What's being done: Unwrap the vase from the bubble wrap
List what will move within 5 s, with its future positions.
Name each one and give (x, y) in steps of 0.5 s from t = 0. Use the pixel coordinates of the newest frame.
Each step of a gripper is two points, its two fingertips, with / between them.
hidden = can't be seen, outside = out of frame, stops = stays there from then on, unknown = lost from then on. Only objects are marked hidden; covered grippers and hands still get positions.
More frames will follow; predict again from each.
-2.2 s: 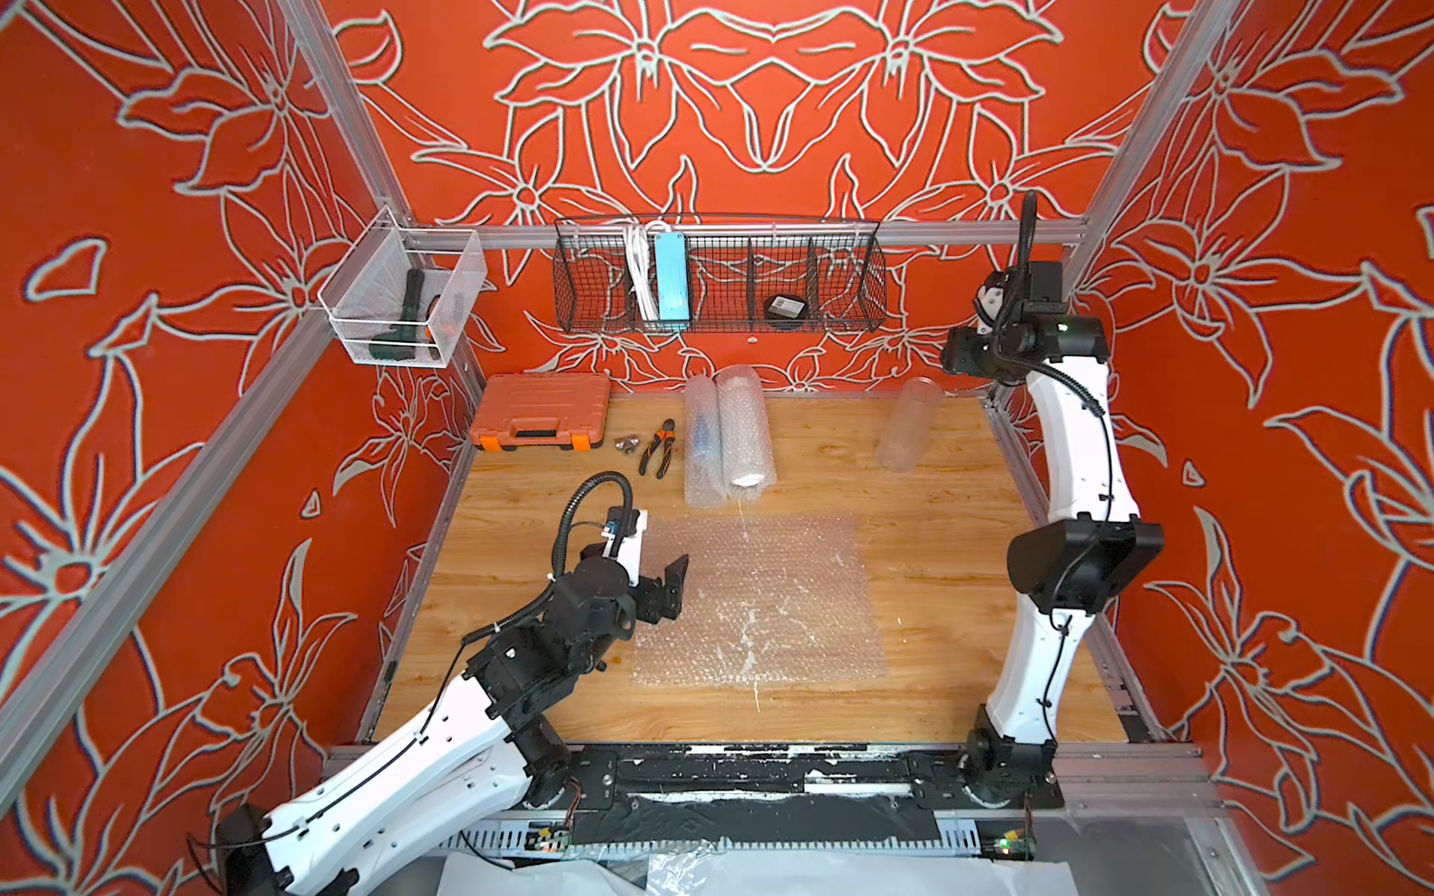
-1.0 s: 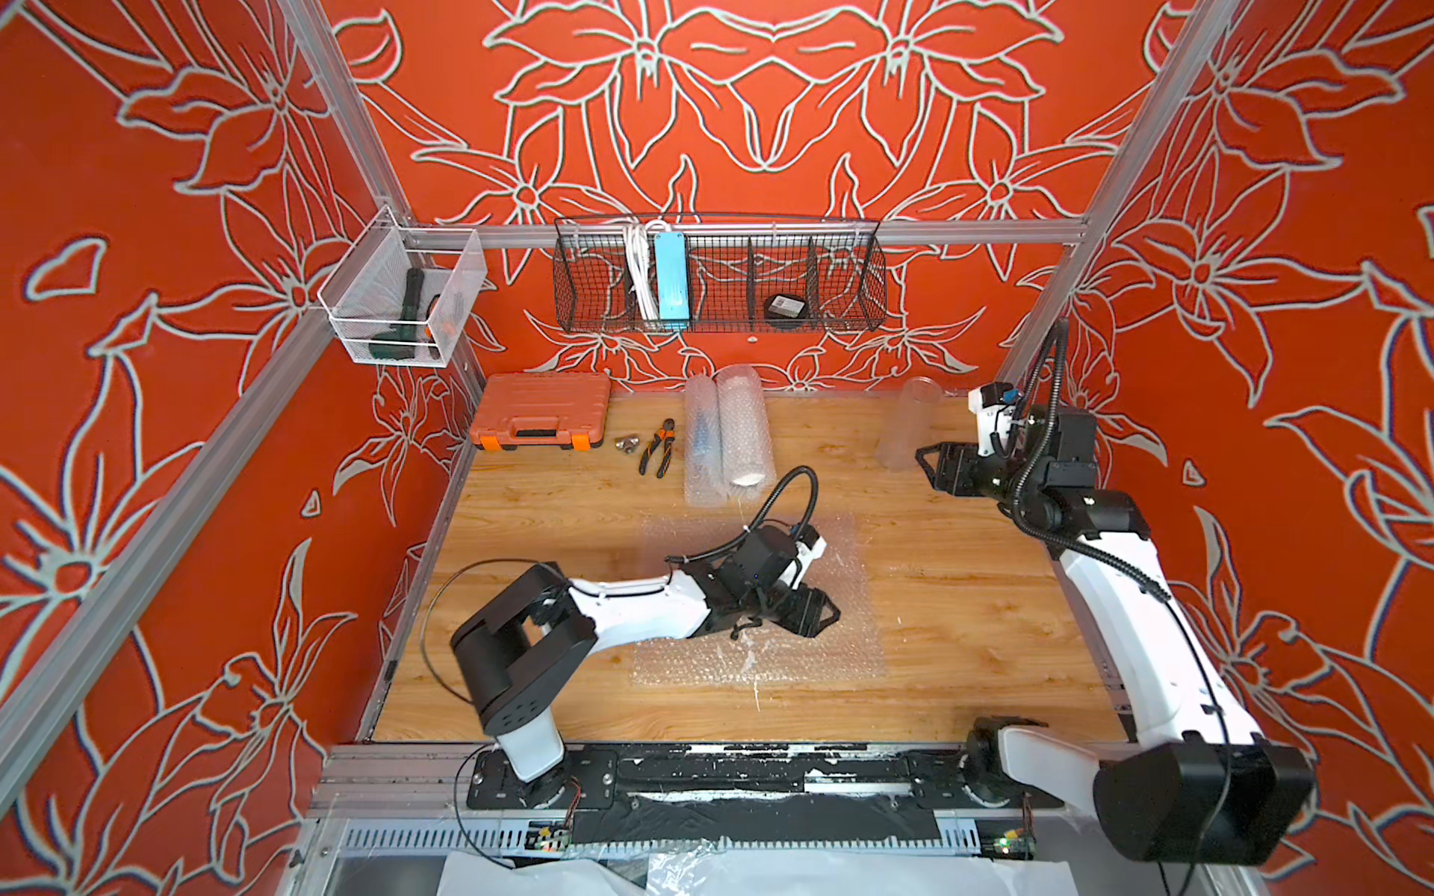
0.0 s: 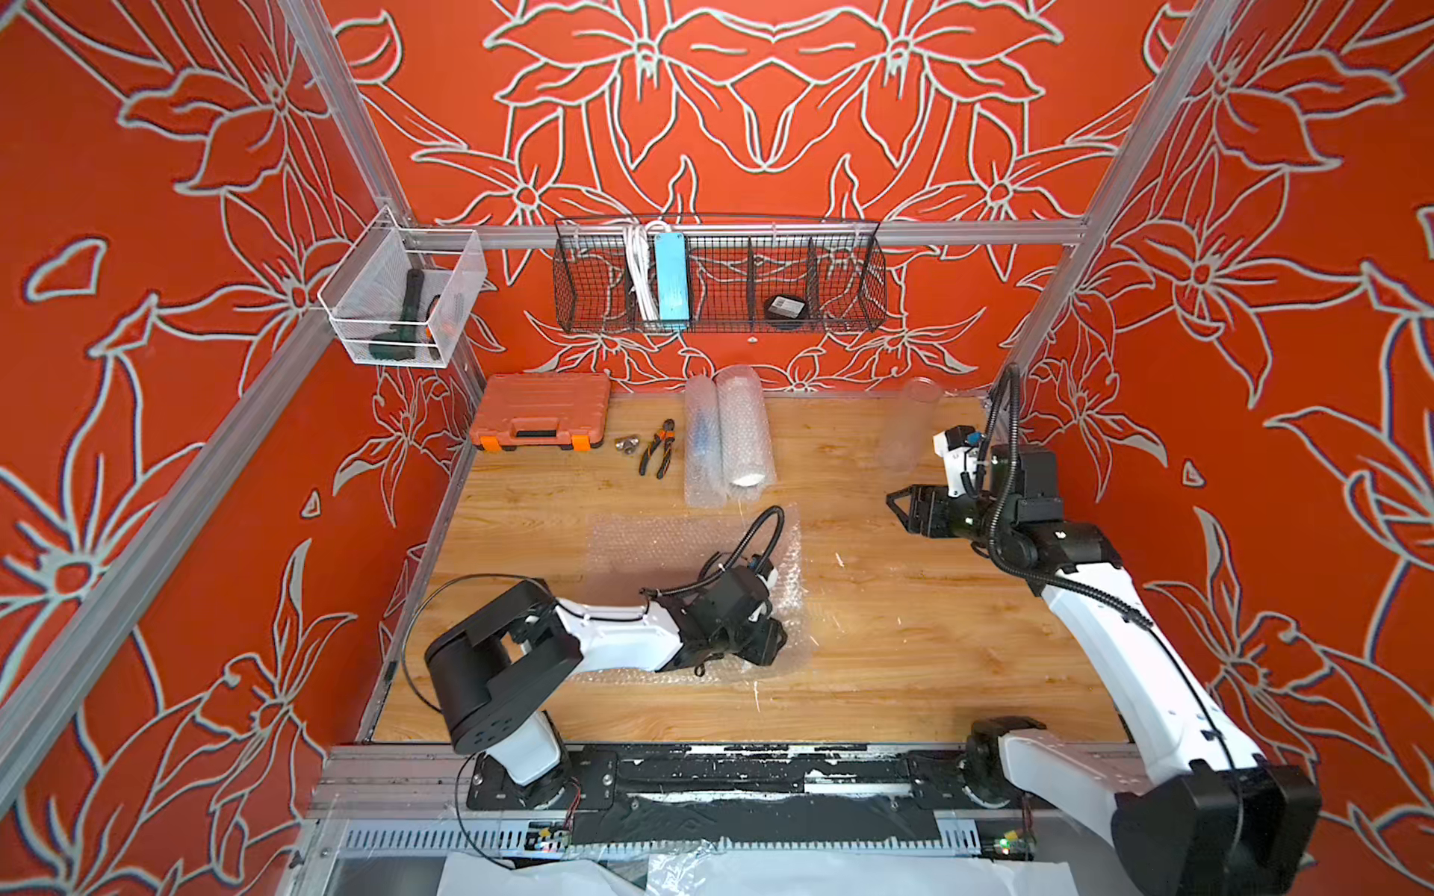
clear bubble wrap sheet: (695, 600) (658, 605) (636, 607) (616, 606) (564, 604) (528, 603) stops
clear bubble wrap sheet: (744, 430) (744, 430) (744, 430) (744, 430) (744, 430) (744, 430) (744, 430) (744, 430) (748, 435) (758, 456) (778, 506)
white ribbed vase: (744, 432) (744, 432) (744, 432) (744, 432) (744, 432) (744, 432) (744, 432) (744, 432) (748, 437) (758, 458) (778, 508)
left gripper: (786, 636)/(771, 659) (800, 612)/(785, 635) (803, 599)/(788, 621) (763, 605)/(751, 626) (704, 616)/(695, 635) (685, 611)/(675, 635) (697, 576)/(683, 616) (695, 580)/(681, 620) (695, 581)/(681, 620) (698, 584)/(684, 622) (712, 588)/(695, 624)
right gripper: (885, 497)/(905, 526) (884, 497)/(904, 526) (883, 498)/(903, 526) (880, 500)/(899, 526) (864, 504)/(883, 529) (829, 501)/(849, 521) (782, 470)/(800, 484) (763, 471)/(779, 482) (769, 478)/(781, 486) (784, 501)/(792, 508) (803, 556)/(810, 564)

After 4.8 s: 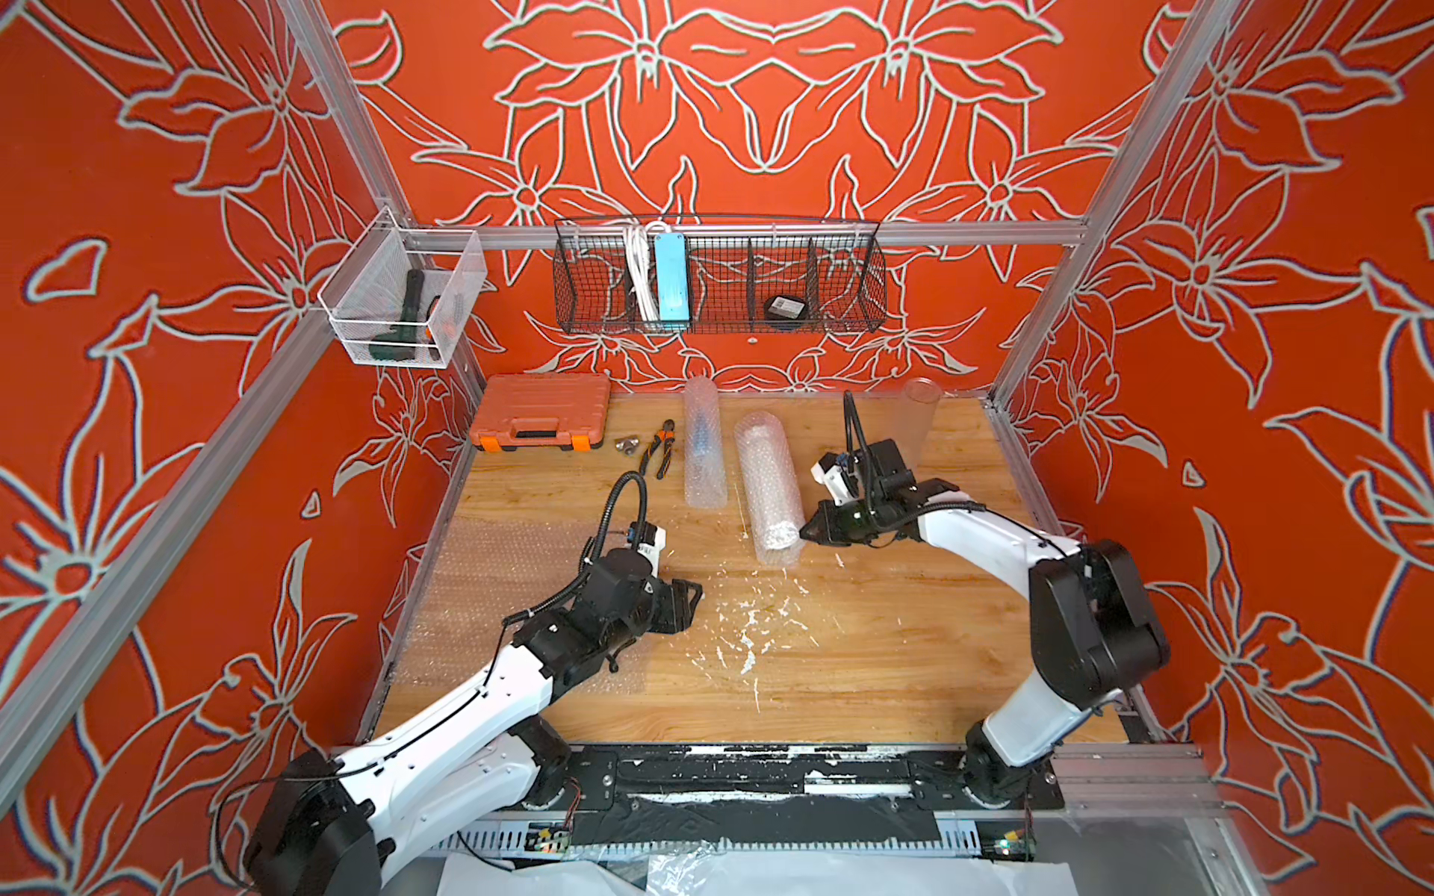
clear bubble wrap sheet: (771, 486) (789, 535) (791, 535) (788, 536) (780, 547) (774, 573) (773, 591) stops
white ribbed vase: (771, 488) (789, 538) (791, 538) (788, 538) (780, 549) (774, 575) (773, 593) stops
left gripper: (704, 587)/(688, 625) (724, 589)/(706, 623) (766, 571)/(751, 591) (793, 563)/(775, 580) (793, 576)/(775, 592) (789, 604)/(769, 622) (772, 607)/(750, 629) (752, 585)/(732, 607) (764, 582)/(744, 599) stops
right gripper: (800, 533)/(807, 540) (807, 591)/(816, 600) (831, 549)/(849, 569) (827, 530)/(841, 543) (804, 539)/(816, 551) (794, 561)/(808, 573) (802, 572)/(817, 587) (806, 569)/(825, 587) (791, 586)/(812, 604) (777, 590)/(798, 612) (777, 586)/(800, 611)

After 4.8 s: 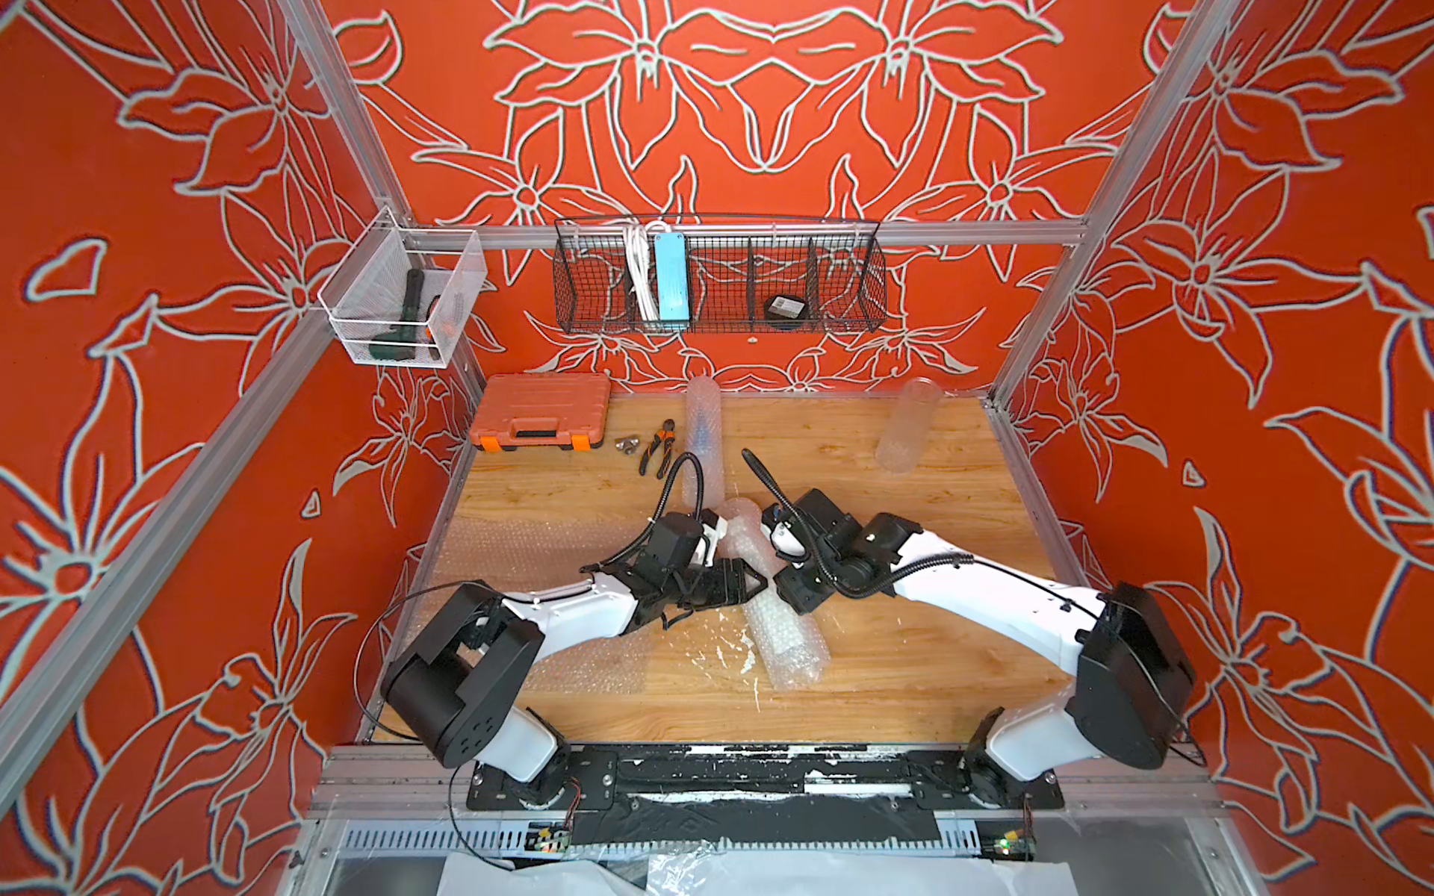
right gripper: (775, 587)/(798, 612) (780, 585)/(802, 609) (783, 587)/(804, 609) (784, 588)/(804, 611) (784, 589)/(804, 612) (786, 592)/(803, 613) (789, 595)/(806, 617) (792, 597)/(810, 621) (798, 599)/(816, 623) (802, 589)/(820, 611) (797, 560)/(815, 581)

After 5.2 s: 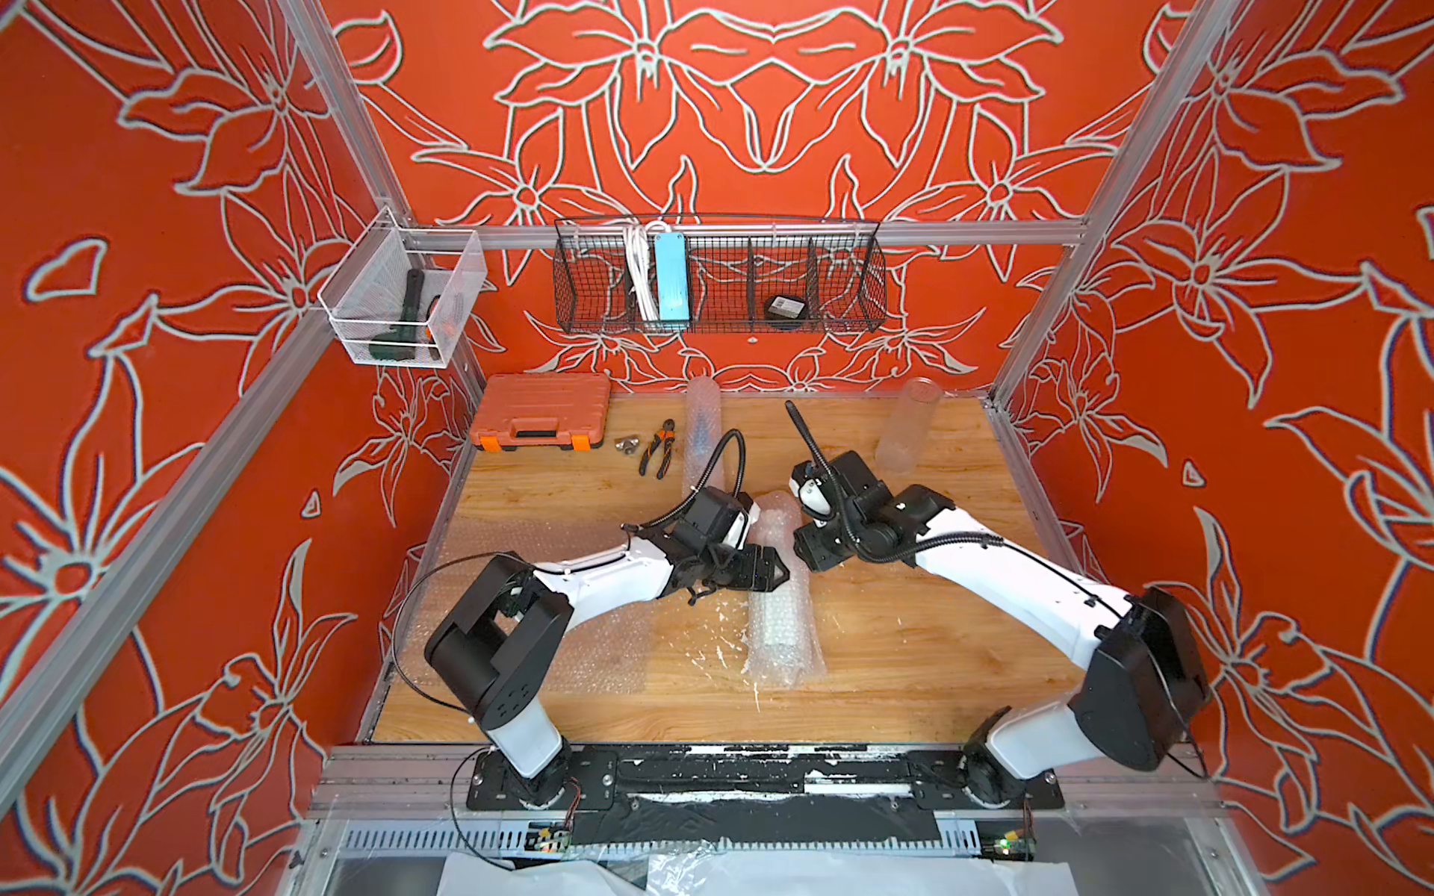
right gripper: (795, 549)/(813, 569) (781, 539)/(798, 561) (775, 535)/(791, 558) (775, 535)/(793, 558) (773, 542)/(791, 564) (773, 542)/(791, 564) (773, 542)/(793, 564) (787, 537)/(802, 557) (794, 527)/(807, 545) (807, 541)/(819, 559) (841, 561)/(855, 576)

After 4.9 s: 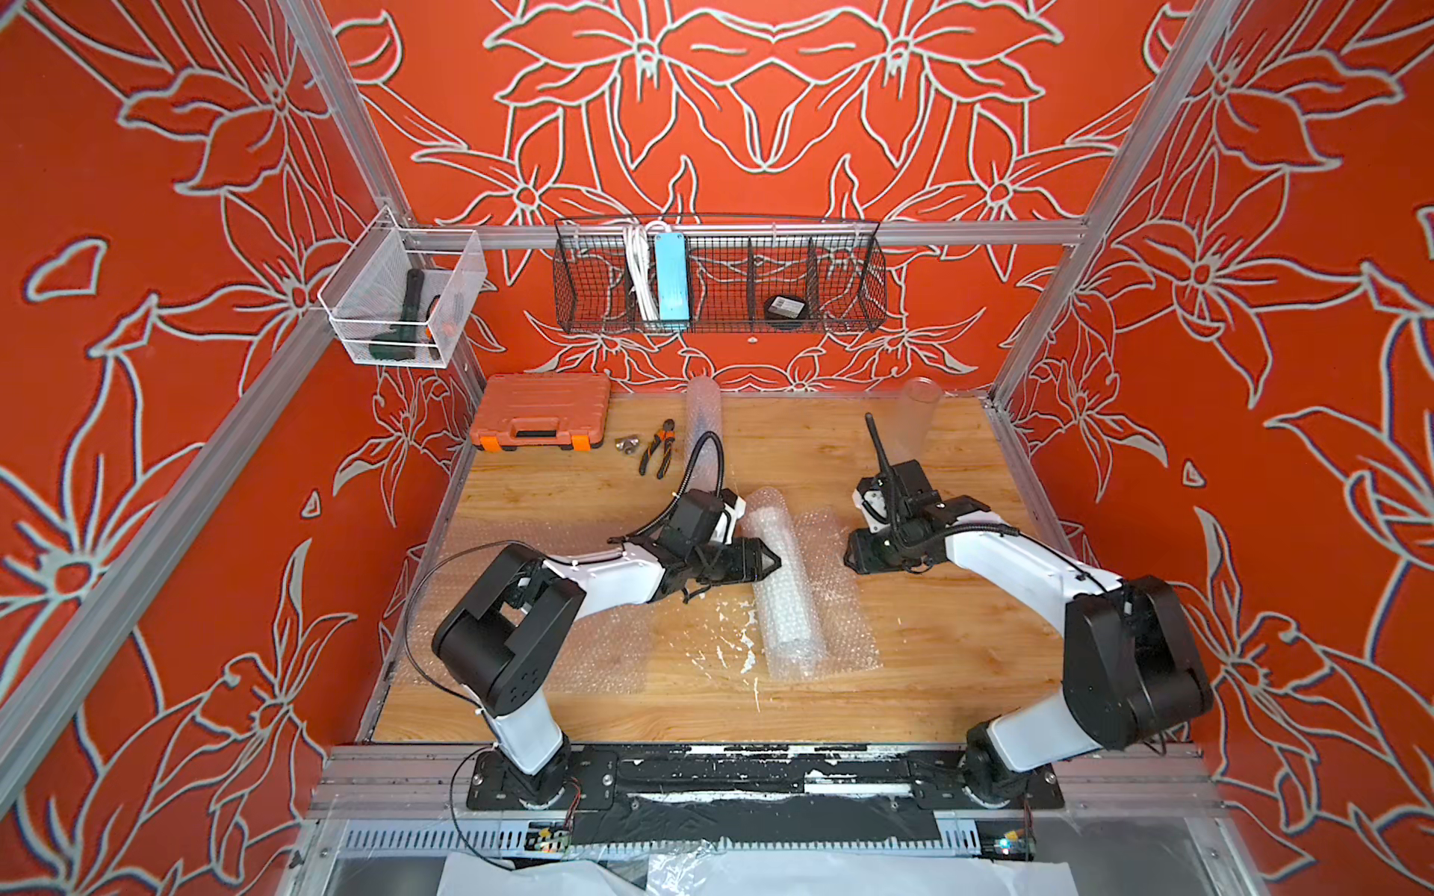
clear bubble wrap sheet: (804, 585) (804, 585) (804, 585) (802, 582) (798, 582) (786, 585) (780, 589) (766, 591) (754, 593) (745, 595) (740, 596)
white ribbed vase: (782, 582) (782, 582) (782, 582) (775, 582) (768, 585) (755, 585) (733, 585) (721, 585) stops
left gripper: (782, 560)/(764, 576) (782, 560)/(764, 576) (780, 562)/(762, 578) (764, 569)/(748, 587) (768, 576)/(753, 594) (762, 582)/(751, 605) (726, 571)/(721, 600) (742, 558)/(728, 591) (745, 564)/(735, 599) (747, 574)/(729, 608) (749, 586)/(715, 616)

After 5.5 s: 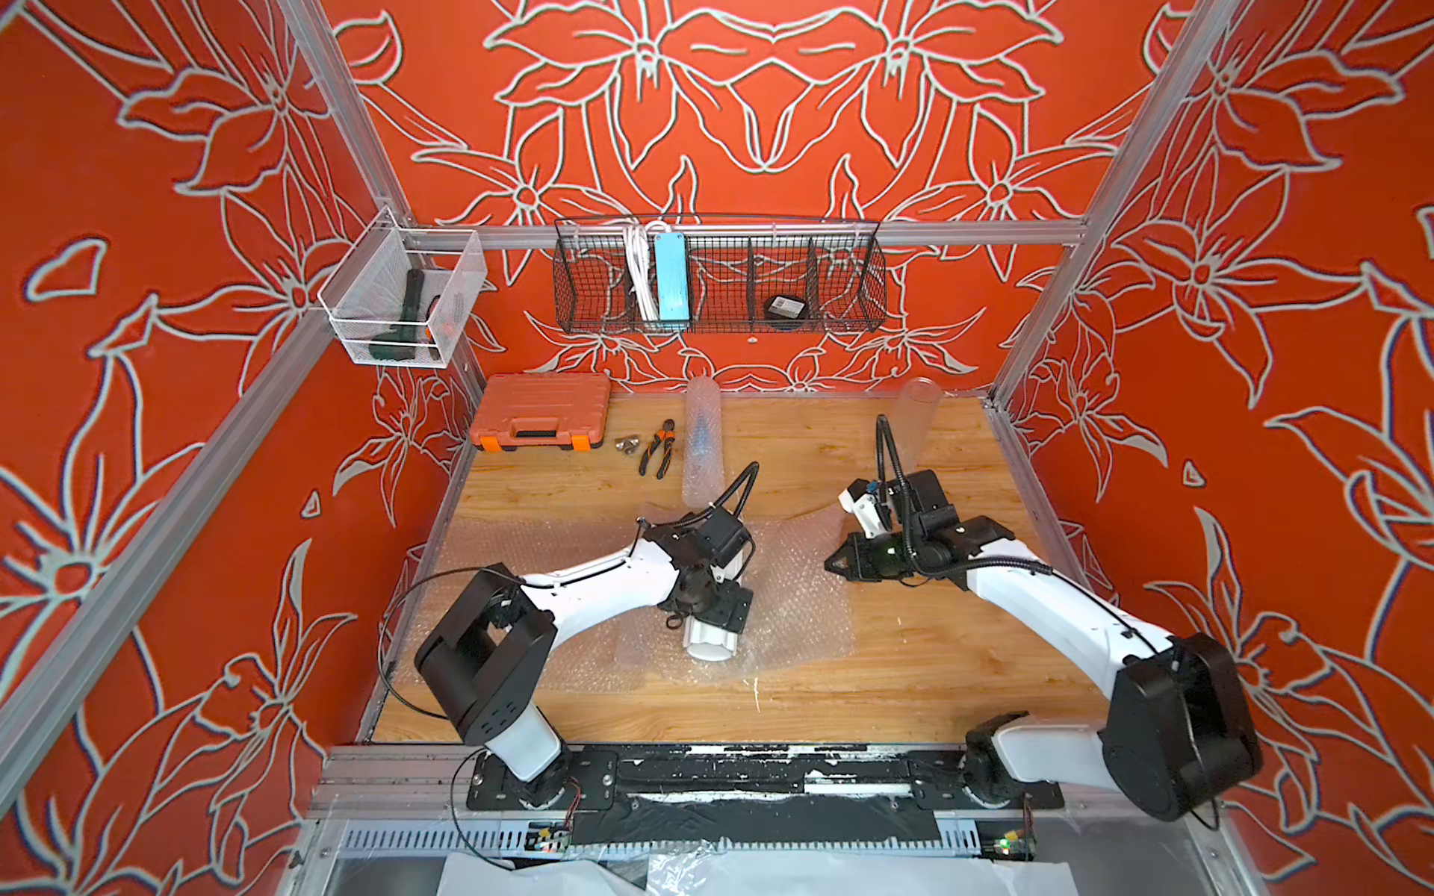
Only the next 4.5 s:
clear bubble wrap sheet: (735, 598) (736, 600) (741, 609) (751, 618) stops
white ribbed vase: (719, 587) (724, 590) (728, 589) (739, 580) (746, 582) (764, 562) (765, 552) (766, 542) (767, 533) (768, 529)
left gripper: (751, 598)/(701, 625) (751, 605)/(699, 625) (751, 608)/(701, 620) (755, 612)/(708, 609) (757, 616)/(713, 603) (766, 607)/(721, 589) (769, 597)/(724, 575) (773, 587)/(726, 563) (778, 577)/(729, 555) (783, 574)/(732, 552)
right gripper: (822, 564)/(831, 571) (827, 564)/(838, 573) (841, 559)/(856, 577) (856, 551)/(869, 573) (829, 551)/(852, 571) (825, 535)/(856, 558) (820, 520)/(850, 543) (811, 504)/(841, 529) (788, 493)/(822, 525) (774, 484)/(810, 519)

